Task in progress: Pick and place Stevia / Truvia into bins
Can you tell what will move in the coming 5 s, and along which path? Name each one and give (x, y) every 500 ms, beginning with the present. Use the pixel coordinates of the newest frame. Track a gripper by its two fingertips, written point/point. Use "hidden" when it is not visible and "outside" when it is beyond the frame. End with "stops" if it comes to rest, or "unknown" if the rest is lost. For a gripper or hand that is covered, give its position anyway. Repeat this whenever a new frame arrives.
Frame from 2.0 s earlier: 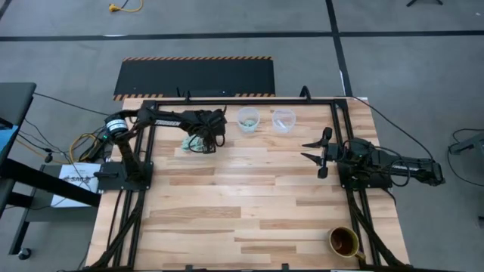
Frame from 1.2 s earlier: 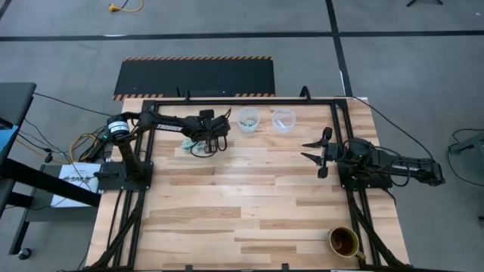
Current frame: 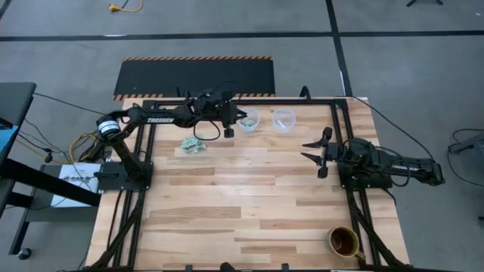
green sweetener packet: (199, 148) (199, 148) (199, 148) hidden hidden hidden hidden hidden (247, 132) (251, 139) (252, 140)
robot's left gripper: (247, 115)/(247, 116) (240, 105)/(241, 110) (192, 121)/(194, 125) (200, 139)/(202, 143) (200, 147)/(201, 152) (198, 146)/(199, 151) (200, 151)/(200, 151) (220, 142)/(220, 142) (248, 134)/(248, 134) (251, 141)/(251, 141) (251, 143)/(251, 143)
robot's right gripper: (301, 153)/(302, 146) (301, 153)/(302, 146) (301, 151)/(302, 145) (301, 151)/(302, 144) (301, 151)/(302, 144) (301, 151)/(302, 145) (301, 151)/(302, 145) (303, 150)/(304, 143) (306, 143)/(307, 136) (298, 141)/(301, 130) (274, 145)/(275, 132)

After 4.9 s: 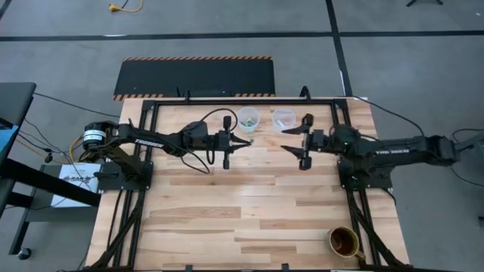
green sweetener packet: (252, 141) (252, 140) (251, 140) (252, 138) (259, 127) (265, 117) hidden hidden hidden hidden hidden
robot's left gripper: (251, 143)/(251, 143) (251, 142)/(251, 142) (251, 143)/(251, 143) (251, 143)/(251, 143) (251, 142)/(251, 142) (249, 140)/(249, 143) (242, 138)/(243, 141) (242, 139)/(243, 143) (241, 140)/(242, 143) (224, 124)/(226, 127) (214, 142)/(215, 145)
robot's right gripper: (280, 145)/(281, 132) (256, 146)/(257, 134) (248, 147)/(248, 137) (248, 140)/(248, 139) (252, 133)/(252, 133) (265, 115)/(265, 115) (273, 109)/(273, 109) (277, 110)/(278, 109) (277, 111)/(280, 108) (270, 116)/(272, 113) (267, 119)/(270, 116)

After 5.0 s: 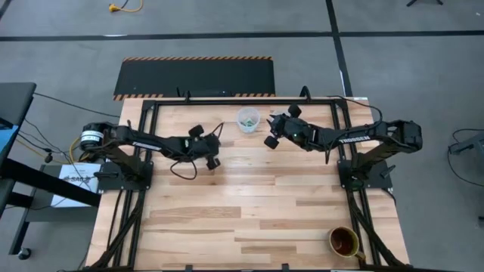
robot's left gripper: (214, 142)/(215, 145) (208, 133)/(210, 136) (199, 139)/(201, 141) (195, 137)/(197, 139) (195, 139)/(198, 142) (199, 142)/(199, 142) (203, 139)/(203, 139) (202, 138)/(203, 140) (201, 139)/(201, 140) (202, 138)/(203, 139) (198, 139)/(200, 141)

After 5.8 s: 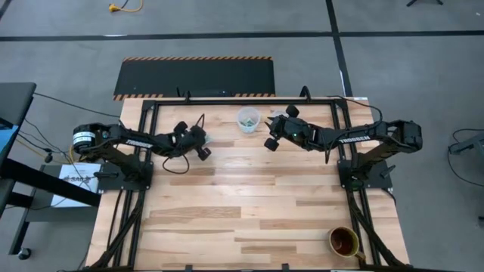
green and white sweetener packet: (206, 139) (212, 128) (233, 141) (241, 150) (245, 158) (246, 157) (247, 156) (247, 156) (246, 152) (252, 143) (263, 132)
robot's left gripper: (202, 137)/(202, 137) (212, 131)/(212, 131) (231, 145)/(231, 145) (238, 155)/(238, 155) (241, 162)/(241, 162) (243, 159)/(243, 159) (243, 158)/(243, 158) (243, 157)/(243, 157) (242, 153)/(243, 158) (229, 138)/(231, 145) (227, 140)/(230, 147)
robot's right gripper: (265, 122)/(268, 118) (265, 122)/(267, 118) (253, 136)/(254, 132) (251, 148)/(251, 142) (251, 154)/(250, 142) (250, 160)/(249, 151) (249, 157)/(249, 153) (249, 153)/(249, 152) (249, 152)/(249, 152) (263, 120)/(263, 120) (282, 110)/(282, 110)

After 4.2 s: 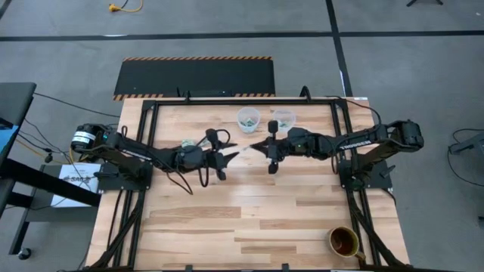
green and white sweetener packet: (246, 149) (256, 139) (267, 128) (278, 118) hidden hidden hidden hidden hidden hidden hidden
green and white sweetener packet: (206, 141) hidden hidden hidden hidden hidden hidden hidden hidden hidden (242, 129)
robot's left gripper: (238, 145)/(239, 151) (228, 138)/(231, 145) (227, 140)/(230, 147) (229, 142)/(231, 148) (219, 141)/(221, 148) (205, 142)/(209, 147) (199, 140)/(203, 145) (201, 140)/(205, 145) (205, 142)/(206, 143) (221, 135)/(221, 135) (241, 131)/(241, 131)
robot's right gripper: (251, 145)/(251, 145) (271, 113)/(271, 113) (282, 112)/(282, 112) (284, 112)/(287, 109) (271, 117)/(276, 111) (266, 121)/(271, 114) (265, 122)/(270, 115) (265, 122)/(270, 115) (265, 122)/(269, 116) (263, 125)/(267, 118) (256, 133)/(258, 127)

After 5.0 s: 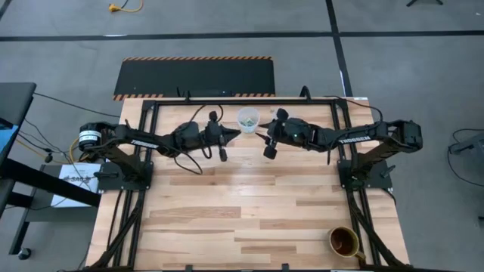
green and white sweetener packet: (242, 129) (246, 131) (247, 134) (248, 134) (248, 134) (248, 134) (250, 131) (256, 116) hidden hidden hidden
robot's left gripper: (241, 131)/(241, 131) (243, 134)/(243, 134) (245, 136)/(245, 136) (248, 136)/(248, 136) (248, 136)/(248, 136) (247, 135)/(247, 136) (249, 138)/(249, 146) (244, 131)/(246, 139) (234, 128)/(238, 135) stops
robot's right gripper: (256, 133)/(258, 127) (249, 140)/(250, 131) (247, 141)/(247, 131) (244, 143)/(244, 134) (244, 139)/(244, 138) (244, 139)/(244, 138) (246, 132)/(246, 131) (263, 111)/(263, 111) (279, 108)/(280, 108) stops

